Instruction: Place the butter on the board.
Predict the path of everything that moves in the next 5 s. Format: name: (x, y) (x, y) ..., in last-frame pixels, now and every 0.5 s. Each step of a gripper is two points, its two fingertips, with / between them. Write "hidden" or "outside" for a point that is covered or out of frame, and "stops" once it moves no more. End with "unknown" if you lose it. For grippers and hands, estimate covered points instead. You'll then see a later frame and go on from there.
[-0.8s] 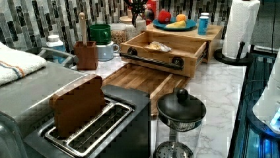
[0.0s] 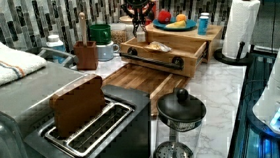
white butter stick: (141, 36) (147, 46) (147, 56) (146, 66) (144, 76) (146, 86) (149, 91) stops
black robot gripper: (135, 37)/(146, 34) (141, 45)/(153, 46) (141, 55)/(153, 57) (139, 66)/(151, 69) (137, 76)/(148, 80) (139, 87)/(150, 93) (139, 90)/(157, 95) (137, 90)/(162, 95) (137, 90)/(162, 95) (136, 90)/(162, 95) (135, 89)/(160, 94)

